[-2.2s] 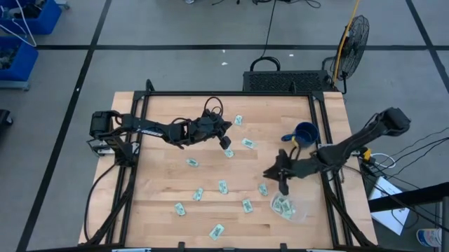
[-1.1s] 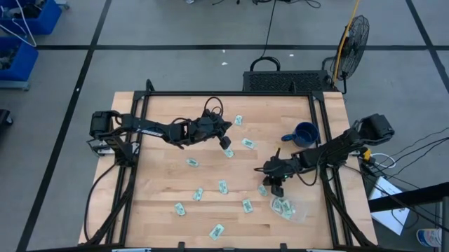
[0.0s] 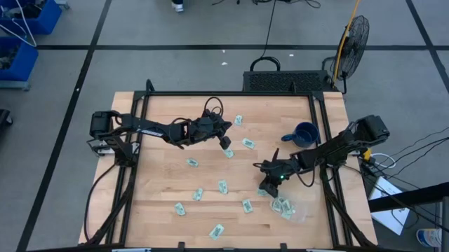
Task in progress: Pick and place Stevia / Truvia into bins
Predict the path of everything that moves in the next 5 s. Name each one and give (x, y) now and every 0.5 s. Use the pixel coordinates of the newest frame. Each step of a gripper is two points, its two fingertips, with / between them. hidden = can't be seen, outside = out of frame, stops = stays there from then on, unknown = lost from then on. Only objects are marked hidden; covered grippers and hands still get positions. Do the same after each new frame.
green sweetener packet: (263, 190) (263, 190) (262, 192) (265, 194) (274, 197) (284, 201) (286, 204) (287, 207) stops
robot's left gripper: (231, 123)/(232, 124) (231, 123)/(232, 124) (231, 123)/(232, 124) (231, 122)/(232, 124) (231, 122)/(231, 124) (231, 123)/(231, 124) (231, 123)/(231, 124) (229, 123)/(229, 125) (215, 119)/(217, 122) stops
robot's right gripper: (259, 188)/(259, 186) (260, 189)/(260, 188) (258, 194)/(258, 192) (259, 193)/(259, 193) (268, 194)/(268, 194) (295, 212)/(295, 212) (292, 211)/(293, 210) (271, 199)/(271, 197) (257, 152)/(258, 150) (252, 145)/(254, 138) (247, 148)/(250, 141)

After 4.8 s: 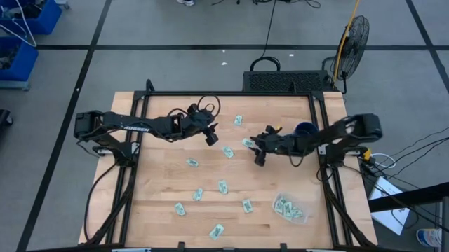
green sweetener packet: (248, 143) (248, 143) (247, 145) (254, 159) (275, 190) (283, 203) stops
robot's left gripper: (213, 116)/(218, 123) (213, 117)/(217, 123) (214, 119)/(218, 125) (214, 119)/(218, 125) (214, 119)/(218, 125) (215, 118)/(219, 124) (216, 120)/(220, 126) (210, 117)/(215, 122) (204, 124)/(208, 130) (203, 127)/(205, 130) (217, 137)/(217, 138)
robot's right gripper: (248, 146)/(251, 140) (249, 147)/(251, 141) (250, 144)/(250, 143) (251, 167)/(251, 167) (281, 207)/(281, 207) (285, 210)/(285, 208) (270, 188)/(270, 186) (250, 156)/(251, 152) (248, 149)/(250, 142) stops

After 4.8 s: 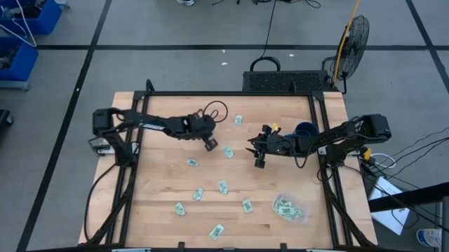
green sweetener packet: hidden (227, 155) (230, 160) (233, 165) (237, 163) (238, 162) (245, 175) (261, 193) (279, 203) (282, 202) (282, 202)
robot's left gripper: (212, 132)/(212, 132) (227, 155)/(227, 155) (229, 165)/(228, 165) (231, 165)/(231, 165) (234, 163)/(233, 163) (235, 160)/(234, 161) (236, 152)/(236, 155) (233, 142)/(233, 145) (233, 131)/(234, 134) stops
robot's right gripper: (246, 147)/(247, 141) (241, 148)/(243, 141) (239, 161)/(238, 154) (240, 168)/(238, 160) (240, 168)/(238, 160) (238, 162)/(238, 161) (240, 166)/(240, 166) (263, 197)/(263, 197) (287, 206)/(288, 205) (294, 201)/(295, 198) (293, 205)/(295, 201)

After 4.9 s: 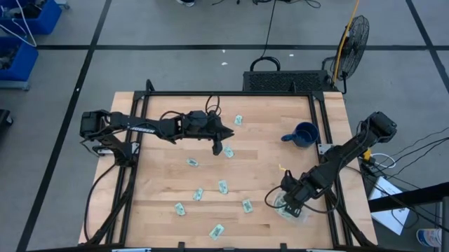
robot's right gripper: (293, 202)/(295, 199) (290, 214)/(291, 210) (285, 217)/(286, 212) (259, 185)/(259, 179) (251, 152)/(253, 148) (248, 139)/(251, 135) stops

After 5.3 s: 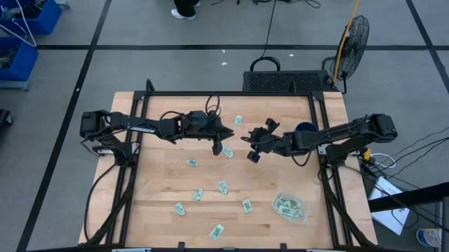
green sweetener packet: (239, 120) (239, 120) (239, 120) (239, 120) (239, 120) hidden (262, 159) (273, 180) (283, 200) stops
robot's left gripper: (233, 131)/(234, 134) (233, 131)/(234, 134) (232, 132)/(233, 135) (205, 116)/(207, 120) (191, 110)/(195, 116) (191, 111)/(194, 117) (191, 112)/(194, 118) (191, 112)/(195, 118) (191, 113)/(195, 118) (196, 110)/(200, 116) (193, 113)/(196, 119)
robot's right gripper: (246, 136)/(249, 132) (246, 136)/(249, 132) (245, 137)/(247, 132) (234, 130)/(237, 123) (236, 126)/(239, 120) (237, 121)/(237, 121) (260, 161)/(260, 160) (284, 204)/(284, 203) (282, 202)/(283, 199) (250, 164)/(251, 159) (228, 151)/(229, 144)

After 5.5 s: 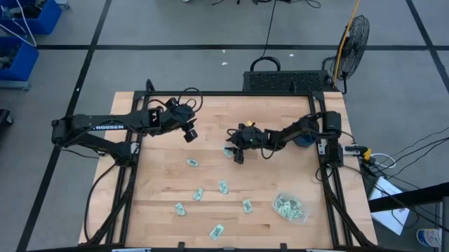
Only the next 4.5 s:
green sweetener packet: (228, 152) (228, 152) (235, 169) (273, 196) (281, 202) stops
green sweetener packet: (192, 162) (192, 162) (192, 162) (192, 162) (192, 162) (192, 162) (192, 162) (192, 162) (208, 153) (218, 148)
robot's left gripper: (193, 113)/(196, 119) (193, 113)/(196, 119) (193, 114)/(196, 119) (196, 131)/(198, 137) (189, 149)/(190, 154) (187, 148)/(189, 154) (189, 154)/(191, 160) (189, 156)/(190, 160) (212, 147)/(212, 147) (220, 143)/(220, 143)
robot's right gripper: (225, 148)/(226, 141) (227, 149)/(227, 146) (227, 165)/(227, 165) (272, 195)/(272, 195) (285, 199)/(285, 197) (277, 202)/(277, 200) (269, 194)/(268, 191) (259, 176)/(259, 173) (237, 155)/(238, 153) (230, 153)/(230, 146)

